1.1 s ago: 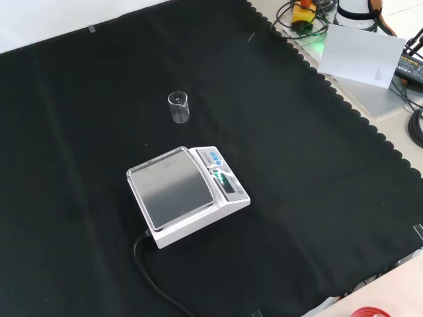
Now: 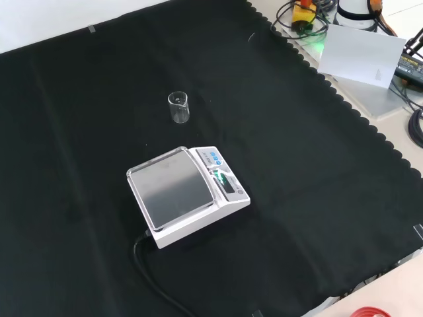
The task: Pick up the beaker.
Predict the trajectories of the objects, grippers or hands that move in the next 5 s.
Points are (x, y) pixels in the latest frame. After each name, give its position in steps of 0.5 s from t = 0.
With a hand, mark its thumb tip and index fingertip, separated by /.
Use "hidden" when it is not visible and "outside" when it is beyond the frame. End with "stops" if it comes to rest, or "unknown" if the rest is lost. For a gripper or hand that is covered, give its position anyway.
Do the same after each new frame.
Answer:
white five-fingered robot hand: outside outside (210, 25)/(175, 13) (213, 48)/(177, 40) (215, 69)/(179, 66) (218, 82)/(178, 81) (220, 95)/(177, 96) (217, 102)/(173, 103) (211, 106)/(168, 108) (207, 107)/(167, 112) (202, 107)/(169, 113)

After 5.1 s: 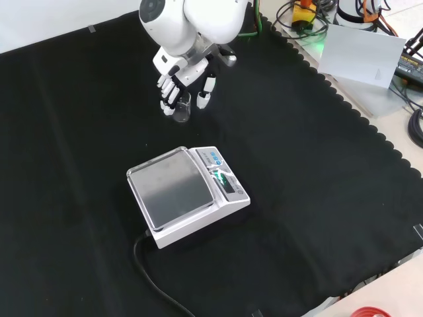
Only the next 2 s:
small glass beaker: (181, 107) (183, 105) (182, 104) (181, 101) (182, 97)
white five-fingered robot hand: (201, 106)/(169, 113) (198, 106)/(173, 111) (196, 105)/(175, 109) (195, 101)/(175, 106) (196, 97)/(175, 102)

